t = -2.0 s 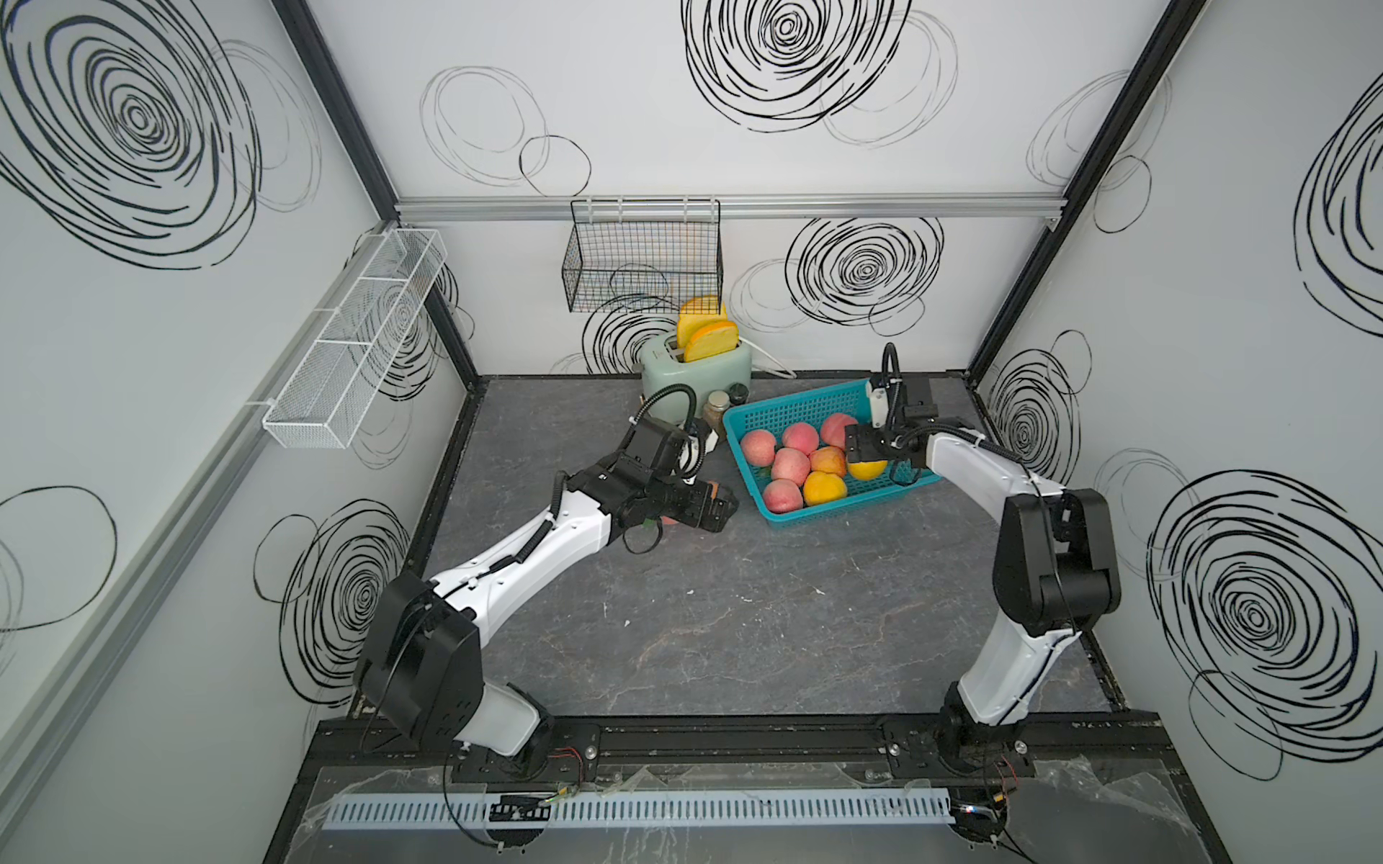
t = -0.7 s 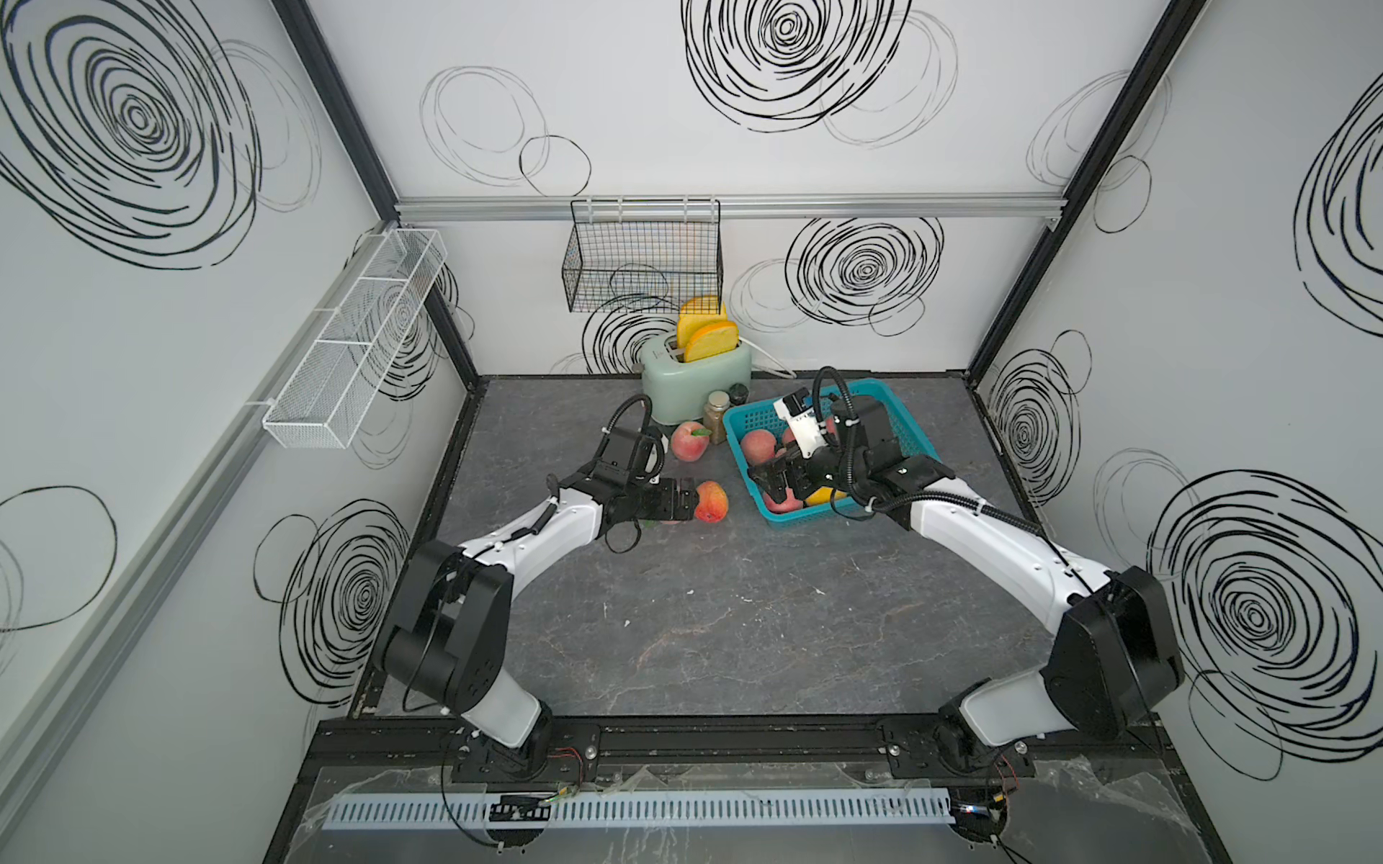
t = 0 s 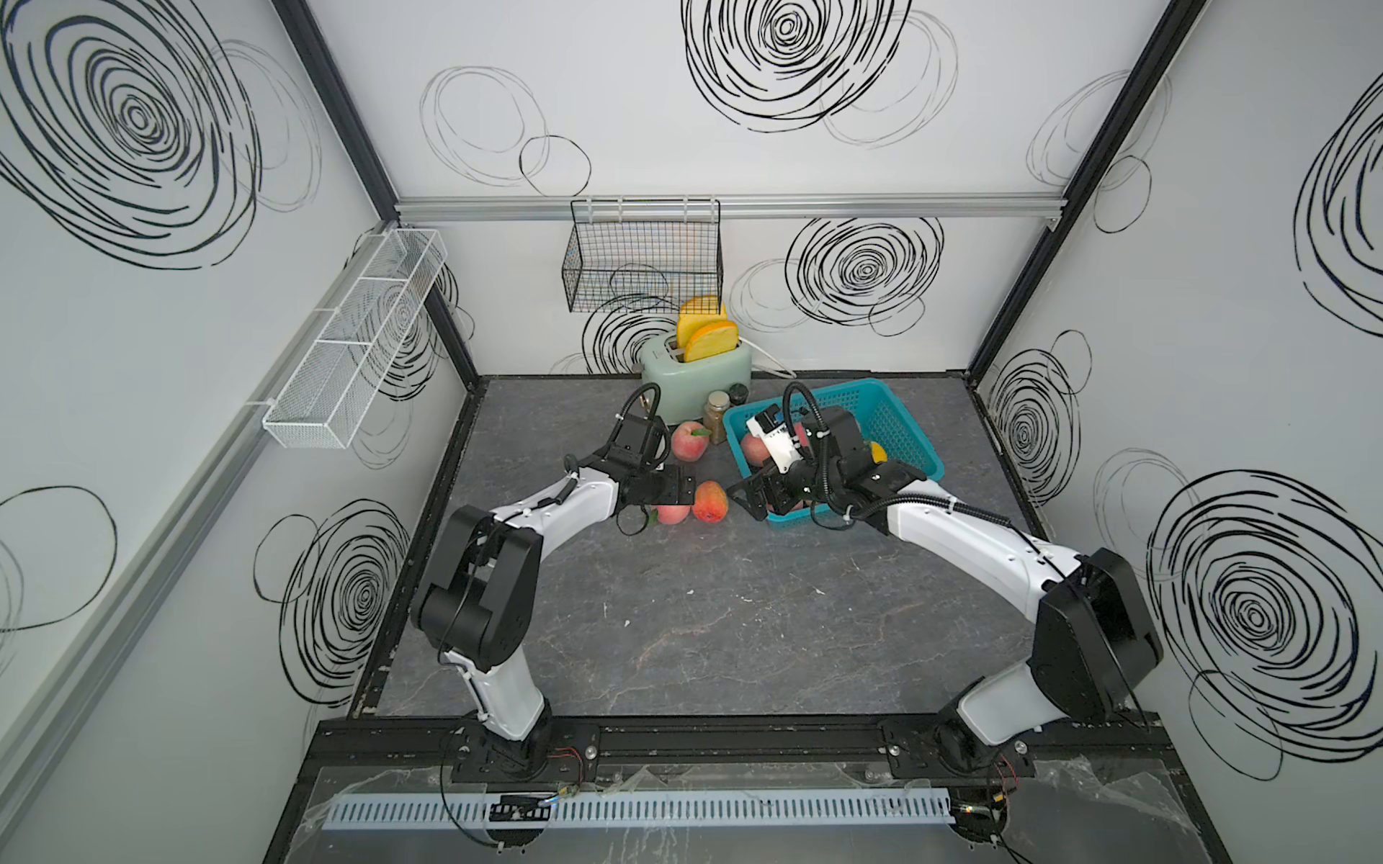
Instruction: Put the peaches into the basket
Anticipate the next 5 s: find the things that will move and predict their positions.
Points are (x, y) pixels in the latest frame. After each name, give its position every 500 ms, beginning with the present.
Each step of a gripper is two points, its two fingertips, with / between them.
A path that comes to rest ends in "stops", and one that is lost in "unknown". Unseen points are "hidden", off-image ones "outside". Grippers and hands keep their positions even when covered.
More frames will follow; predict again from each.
pink peach: (672, 508) (672, 508) (672, 508) (672, 508) (672, 500) (689, 506) (714, 514) (729, 516) (735, 512) stops
left gripper: (687, 505)/(694, 484) (686, 511)/(692, 487) (685, 516)/(691, 490) (683, 514)/(689, 492) (686, 509)/(693, 485) (701, 515)/(709, 492) (724, 523)/(734, 501) (737, 526)/(747, 504) (741, 523)/(750, 501) stops
right gripper: (754, 516)/(728, 490) (758, 513)/(733, 486) (761, 510)/(737, 482) (767, 508)/(743, 480) (776, 518)/(752, 490) (776, 543)/(746, 513) (769, 557)/(735, 528) (763, 560)/(730, 532) (760, 557)/(728, 530) stops

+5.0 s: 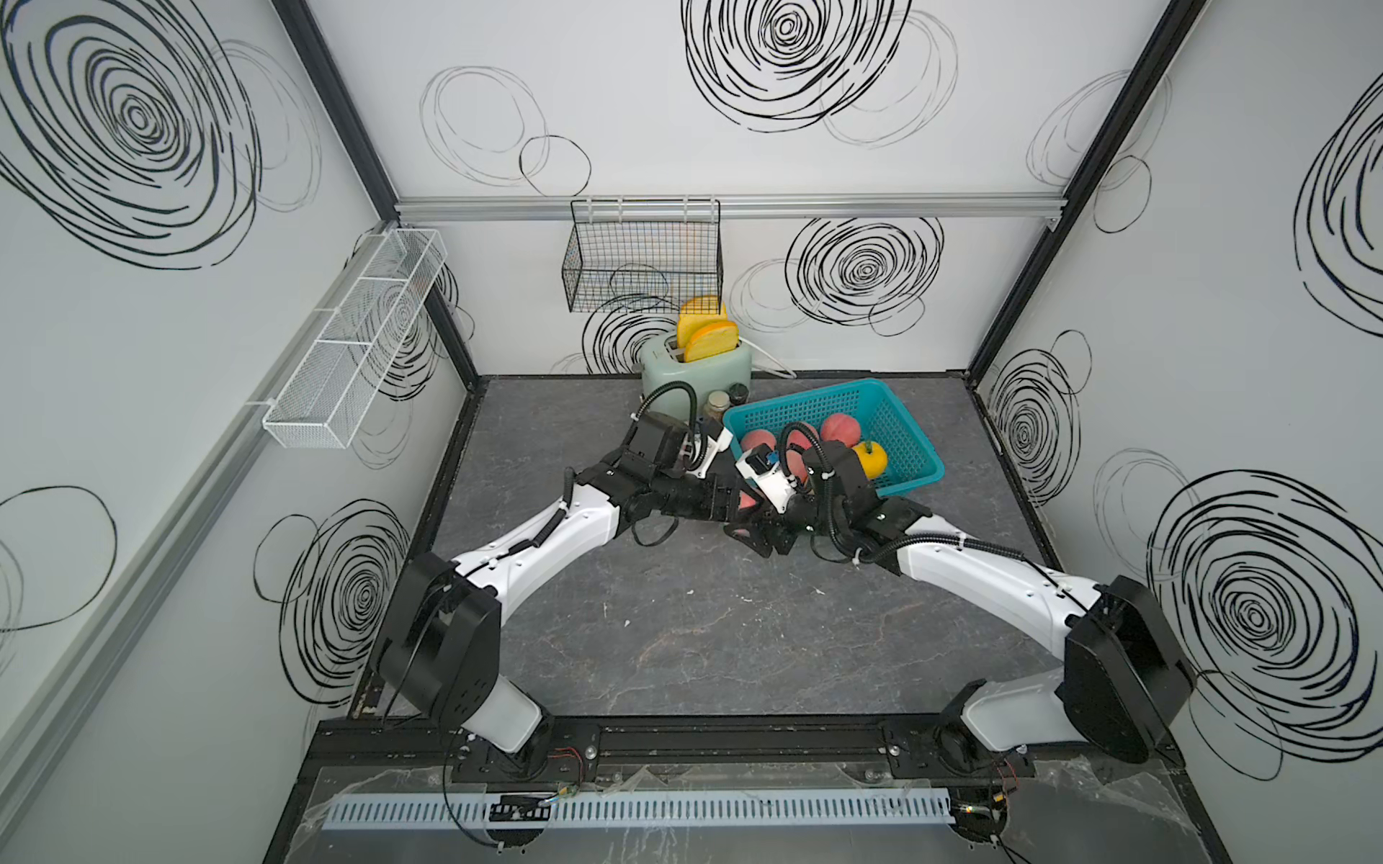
pink peach: (741, 508) (778, 482) (815, 454) (840, 458) (861, 464) (863, 472) stops
right gripper: (756, 551)/(726, 527) (789, 518)/(765, 497) (810, 480)/(795, 462) (834, 482)/(824, 460) (854, 485)/(847, 459) (853, 491)/(847, 465) (851, 492)/(845, 469) (851, 492)/(845, 469) (851, 492)/(845, 467) (853, 491)/(846, 462) (838, 486)/(831, 456)

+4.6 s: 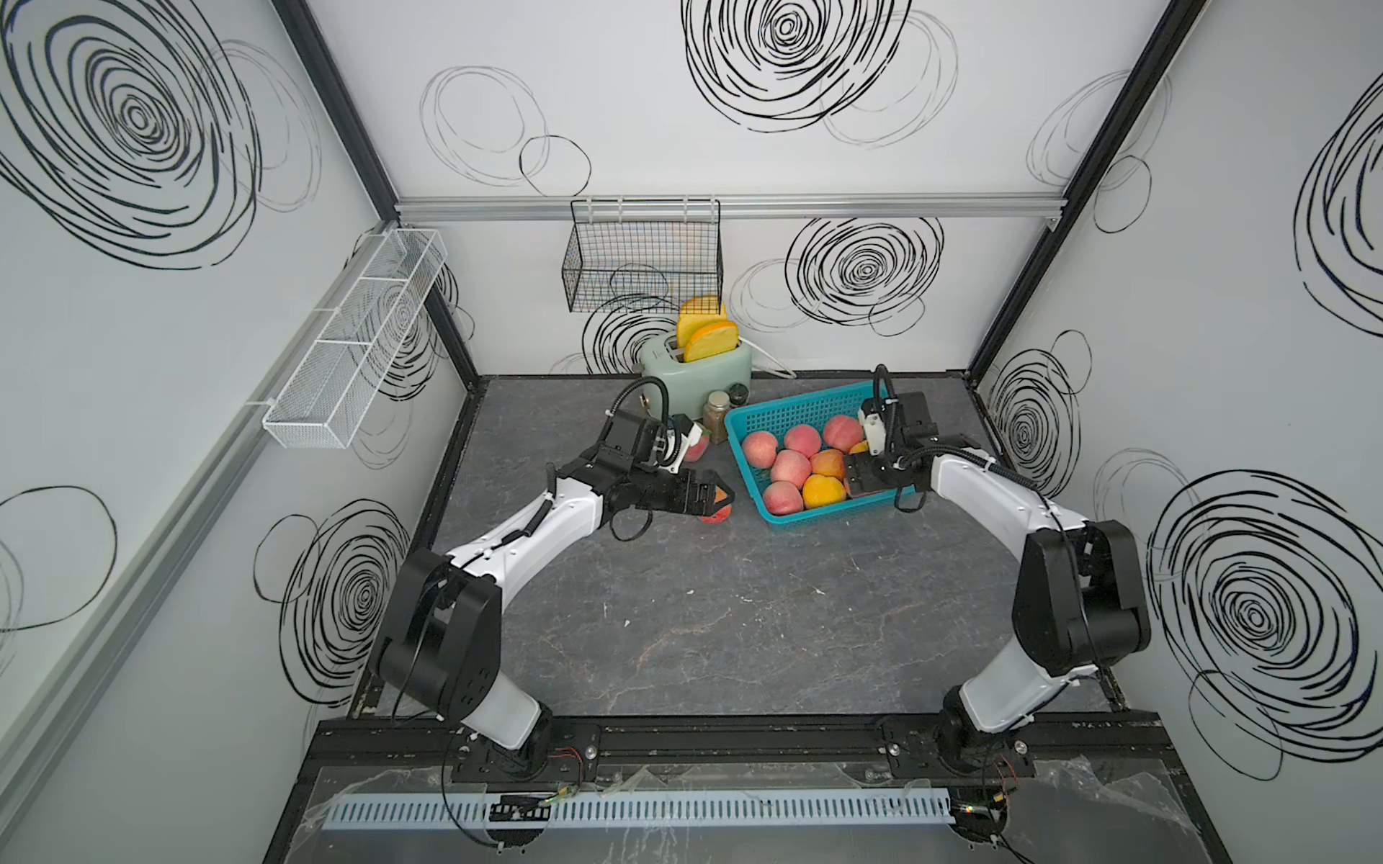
right gripper: (854, 490)/(847, 460) (832, 485)/(825, 454) (814, 489)/(800, 460) (802, 502)/(780, 474) (796, 509)/(772, 481) (795, 510)/(769, 482) (795, 510)/(769, 482) (792, 515)/(765, 486) (780, 533)/(746, 503) (767, 546)/(730, 517) (758, 547)/(720, 519)

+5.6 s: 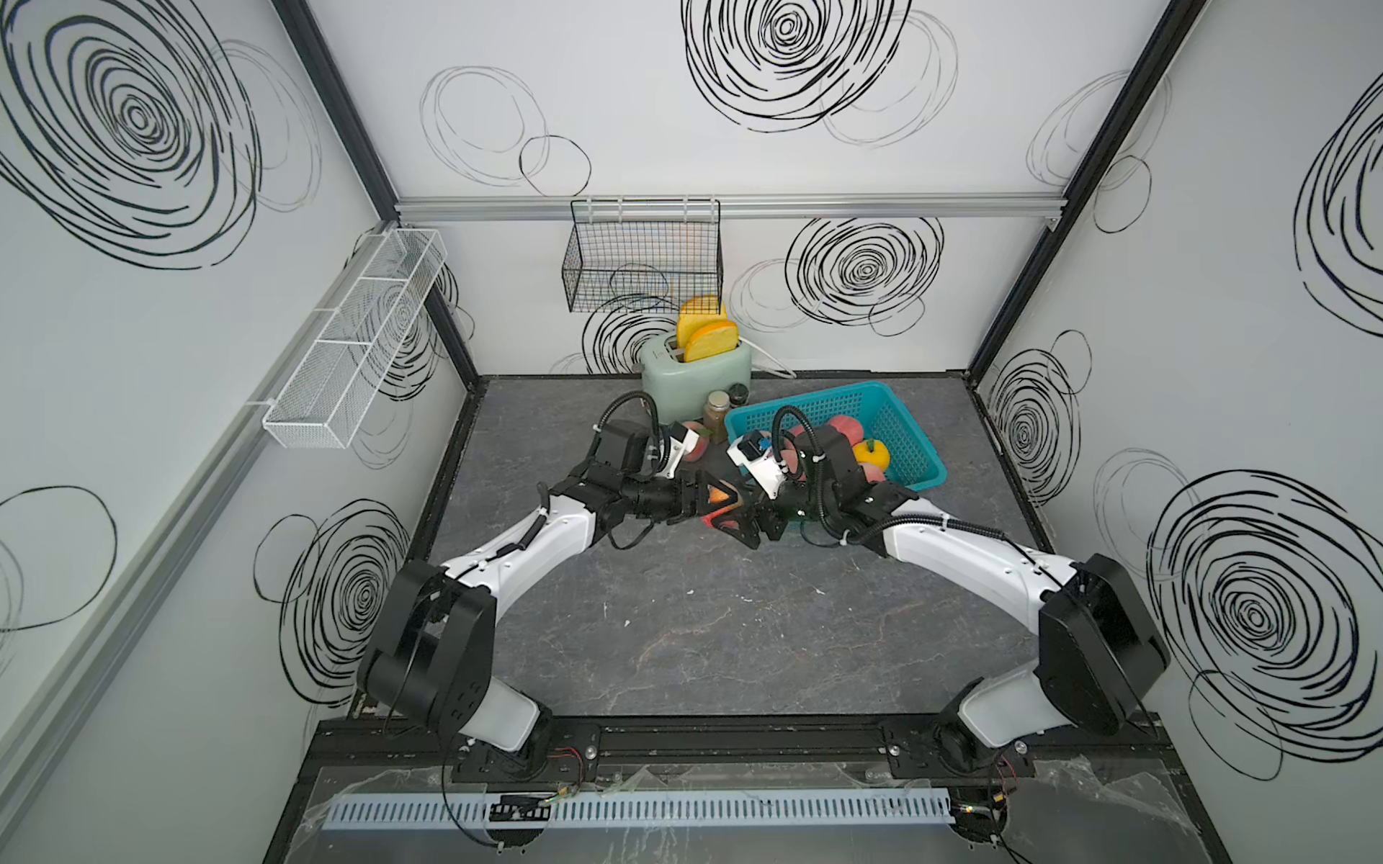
orange-red peach: (720, 505) (721, 505) (725, 502) (735, 490) (779, 452) (811, 430) (831, 428) stops
left gripper: (726, 512)/(739, 495) (726, 513)/(739, 495) (723, 513)/(736, 492) (715, 508)/(728, 484) (713, 483)/(700, 459) (721, 474)/(718, 450) stops
right gripper: (752, 546)/(713, 521) (751, 544)/(713, 521) (751, 538)/(716, 516) (756, 526)/(724, 503) (785, 485)/(762, 463) (813, 459)/(795, 435) (832, 456)/(816, 430) stops

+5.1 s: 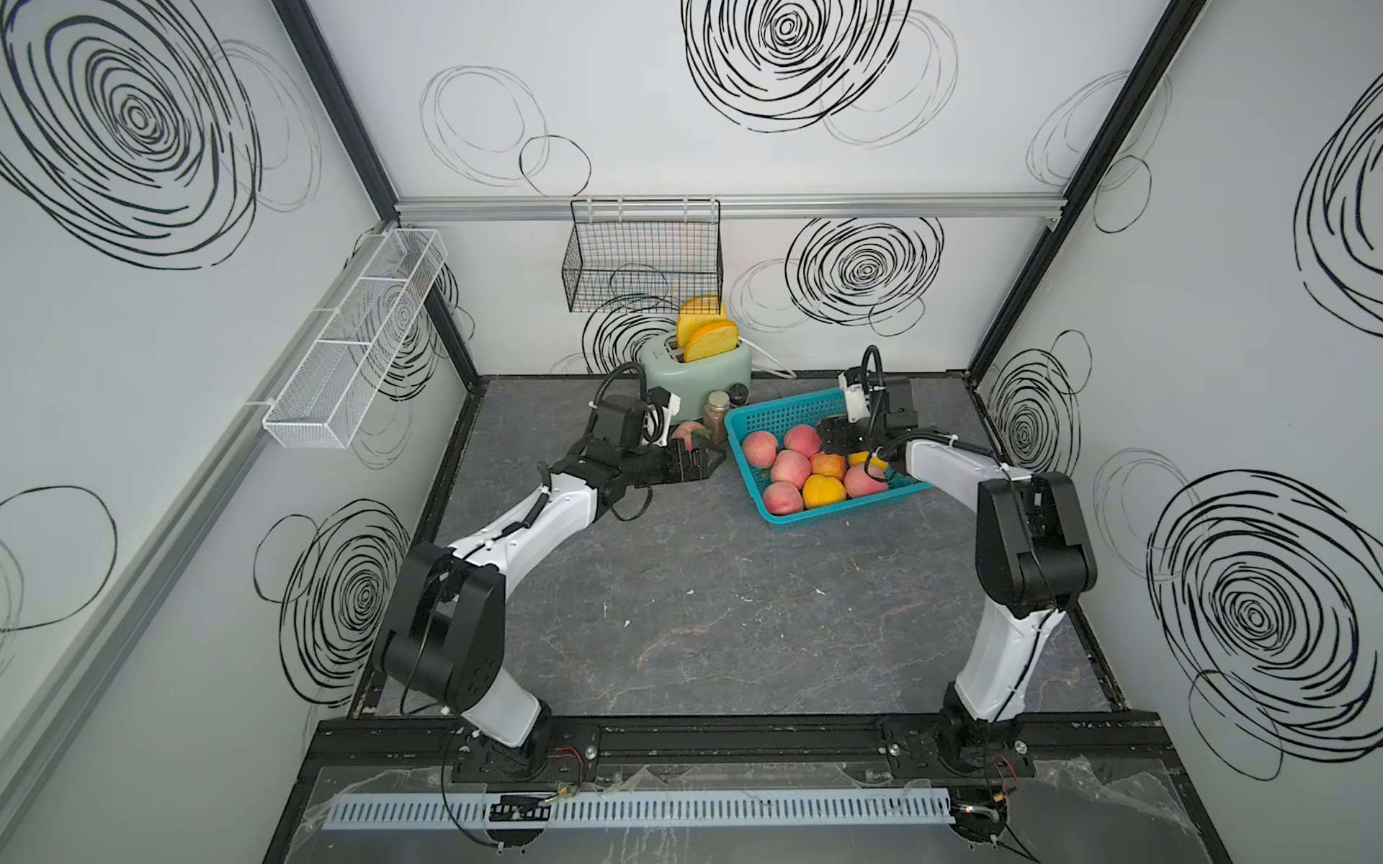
left gripper: (718, 473)/(722, 451) (715, 472)/(717, 450) (713, 467)/(705, 443) stops
right gripper: (832, 451)/(819, 426) (828, 450)/(813, 423) (808, 441)/(795, 413) (797, 448)/(782, 418) (792, 461)/(775, 432) (791, 468)/(773, 440) (796, 467)/(778, 439) (800, 467)/(783, 438) (804, 467)/(787, 436) (806, 467)/(785, 438) (798, 480)/(772, 452)

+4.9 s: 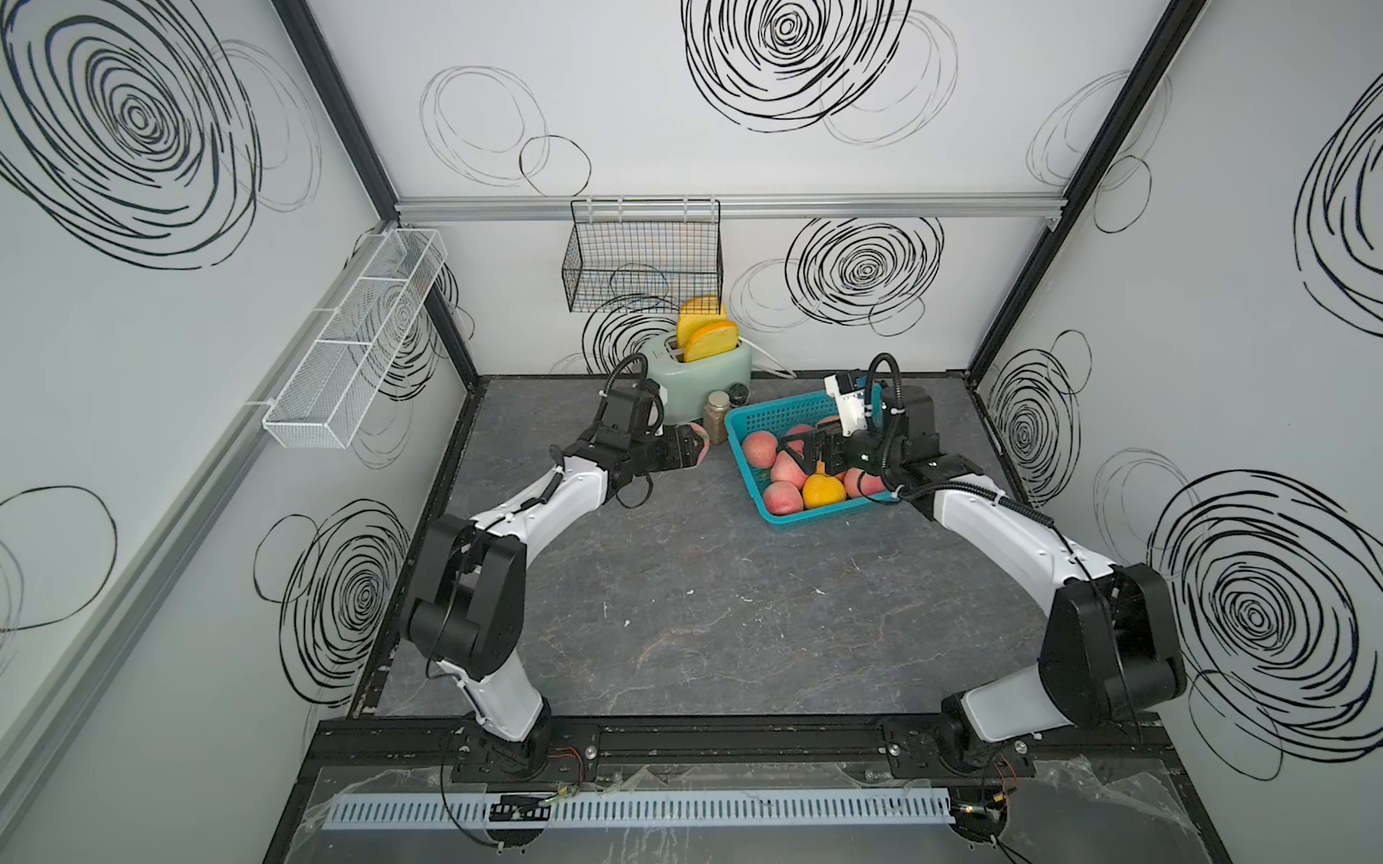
pink peach with green leaf: (689, 445) (726, 464) (746, 469) (754, 471) (756, 469) (767, 457) (778, 443) (787, 426) stops
left gripper: (700, 458)/(696, 434) (730, 473)/(737, 451) (746, 480)/(754, 458) (754, 482)/(763, 460) (752, 480)/(760, 458) (741, 471)/(747, 450) (731, 464)/(736, 443) stops
right gripper: (804, 471)/(780, 443) (774, 516)/(741, 488) (773, 516)/(740, 486) (771, 516)/(737, 486) (773, 511)/(741, 483) (778, 495)/(752, 469) (784, 477)/(762, 454) (789, 456)/(770, 435) stops

